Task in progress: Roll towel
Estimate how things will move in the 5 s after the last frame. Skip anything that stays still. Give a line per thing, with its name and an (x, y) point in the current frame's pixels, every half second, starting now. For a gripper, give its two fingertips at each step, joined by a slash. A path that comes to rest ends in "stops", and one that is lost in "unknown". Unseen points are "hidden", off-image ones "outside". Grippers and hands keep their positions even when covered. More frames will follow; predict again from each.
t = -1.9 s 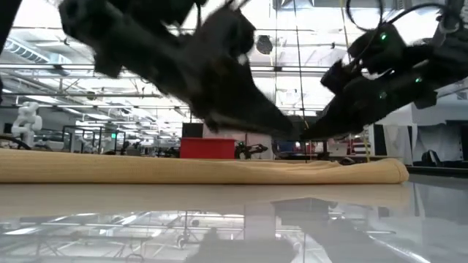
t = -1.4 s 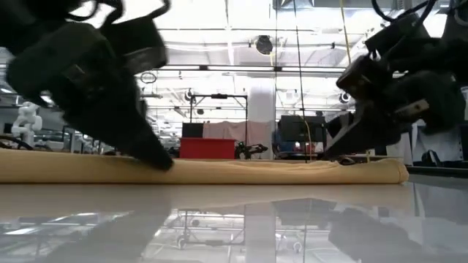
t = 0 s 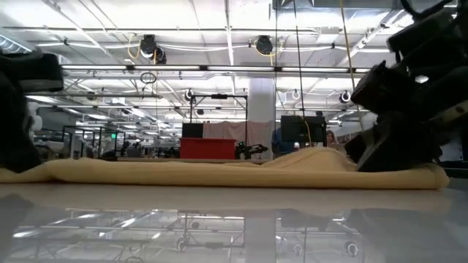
yellow towel: (218, 172) (217, 172) (216, 172) (216, 172) (252, 174) (265, 174) stops
robot's left gripper: (34, 187)/(33, 188) (45, 173)/(41, 175) (69, 135)/(68, 133) (92, 168)/(92, 169) (147, 166)/(148, 166) (179, 144)/(180, 144) (189, 123)/(189, 122) (205, 62)/(205, 54) (312, 80)/(324, 75) (429, 125)/(464, 130) (402, 181)/(418, 193)
robot's right gripper: (354, 178)/(354, 178) (319, 116)/(319, 116) (335, 157)/(335, 157) (368, 174)/(368, 174) (401, 178)/(401, 178) (435, 179)/(435, 179) (398, 141)/(398, 141) (428, 145)/(409, 142) (446, 169)/(404, 159) (463, 182)/(428, 176) outside/(429, 173)

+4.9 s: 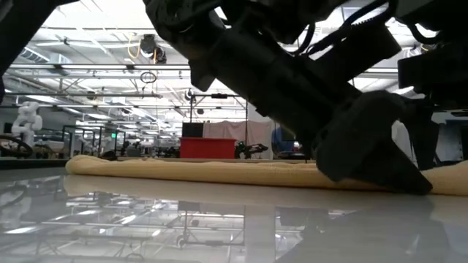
yellow towel: (267, 175) (263, 175) (250, 175) (243, 175) (238, 175) (238, 175) (240, 175) (241, 175) (248, 167) (254, 155) (256, 150)
robot's left gripper: (401, 174)/(422, 188) (382, 187)/(382, 188) (305, 190)/(304, 190) (252, 198)/(247, 200) (256, 181)/(240, 192) (323, 132)/(328, 145) (331, 175)/(336, 201) (331, 198)/(331, 199) (309, 166)/(309, 167) (299, 137)/(299, 137) (290, 108)/(290, 108)
robot's right gripper: (467, 183)/(427, 176) outside/(439, 146) (454, 128)/(406, 126) (391, 172)/(344, 153) (372, 182)/(335, 170) (359, 185)/(341, 180) (347, 180)/(344, 179) (378, 147)/(358, 147) (418, 163)/(373, 148) (411, 174)/(366, 152) (384, 167)/(348, 143)

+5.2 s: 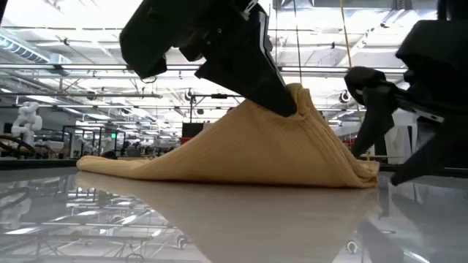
yellow towel: (256, 150) (254, 151) (247, 147) (241, 134) (222, 145) (219, 149) (219, 148) (217, 148) (217, 140) (218, 116) (176, 112)
robot's left gripper: (289, 108)/(289, 108) (287, 109)/(287, 109) (266, 112)/(266, 112) (238, 60)/(238, 60) (200, 82)/(199, 82) (195, 93)/(195, 93) (197, 92)/(196, 92) (197, 91)/(197, 92) (195, 93)/(195, 93) (168, 46)/(168, 46) (79, 37)/(78, 37)
robot's right gripper: (391, 180)/(353, 157) (374, 188)/(350, 171) (365, 166)/(363, 165) (384, 119)/(384, 119) (445, 117)/(398, 118) (437, 201)/(363, 162) (406, 190)/(369, 164) (382, 185)/(349, 158) (373, 194)/(364, 189) (406, 92)/(405, 92) (331, 77)/(330, 78)

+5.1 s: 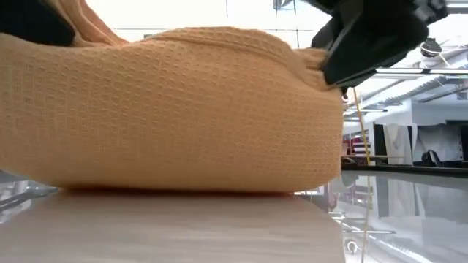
yellow towel: (166, 113) (155, 150) (157, 153) (159, 157) (160, 159) (156, 161) (144, 166) (140, 169) (139, 169) (139, 172) (141, 178)
robot's left gripper: (73, 37)/(73, 37) (53, 119)/(53, 118) (30, 145)/(30, 144) (31, 146)/(31, 146) (52, 146)/(52, 146) (52, 146)/(52, 146) (54, 132)/(53, 128) (75, 10)/outside (71, 102)/outside (69, 153)/outside (69, 176)/(23, 216)
robot's right gripper: (321, 80)/(320, 80) (286, 121)/(286, 122) (275, 125)/(271, 129) (366, 64)/(311, 81) (286, 147)/(245, 126) (250, 128)/(220, 109) (238, 182)/(216, 165) (237, 186)/(217, 170) (238, 188)/(218, 172) (238, 190)/(219, 175) (240, 192)/(219, 177)

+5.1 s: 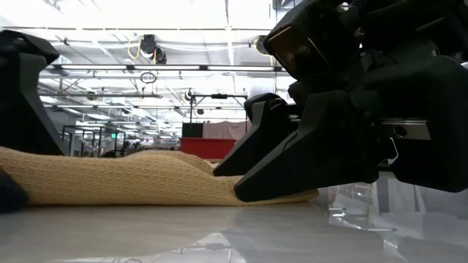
yellow towel: (142, 179) (146, 179) (143, 175) (142, 174) (140, 174) (139, 174) (138, 168) (137, 167) stops
robot's left gripper: (69, 182)/(24, 222) (43, 220)/(33, 230) (45, 192)/(38, 198) (46, 190)/(39, 196) (47, 189)/(40, 194) (55, 183)/(49, 188) (88, 61)/(57, 48) (95, 131)/(66, 171) (116, 135)/(103, 162) (84, 143)/(46, 168) (77, 172)/(68, 182)
robot's right gripper: (240, 192)/(219, 177) (265, 141)/(236, 133) (351, 136)/(286, 116) (300, 169)/(255, 154) (268, 193)/(240, 177) (270, 206)/(252, 196) (258, 196)/(257, 195) (256, 190)/(254, 191) (252, 183)/(251, 184) stops

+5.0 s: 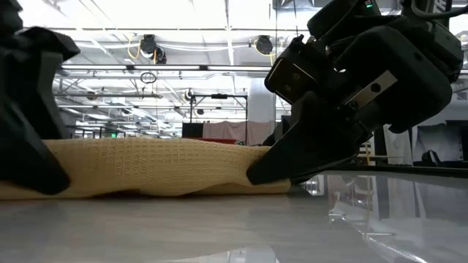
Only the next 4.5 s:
yellow towel: (139, 167) (165, 146) (187, 159) (200, 145) (194, 148) (190, 150) (190, 150) (190, 150) (190, 150) (190, 145)
robot's left gripper: (78, 170)/(64, 182) (97, 122)/(97, 123) (128, 138)/(127, 138) (137, 129)/(137, 129) (131, 151)/(131, 151) (139, 129)/(139, 129) (138, 113)/(138, 111) (139, 70)/(139, 66) (145, 116)/(146, 132) (151, 139)/(151, 141)
robot's right gripper: (252, 182)/(250, 183) (270, 153)/(262, 157) (341, 103)/(306, 108) (309, 128)/(286, 116) (288, 183)/(262, 155) (261, 176)/(254, 166) (261, 150)/(261, 150) (258, 159)/(258, 160) (255, 155)/(255, 156) (253, 151)/(253, 152)

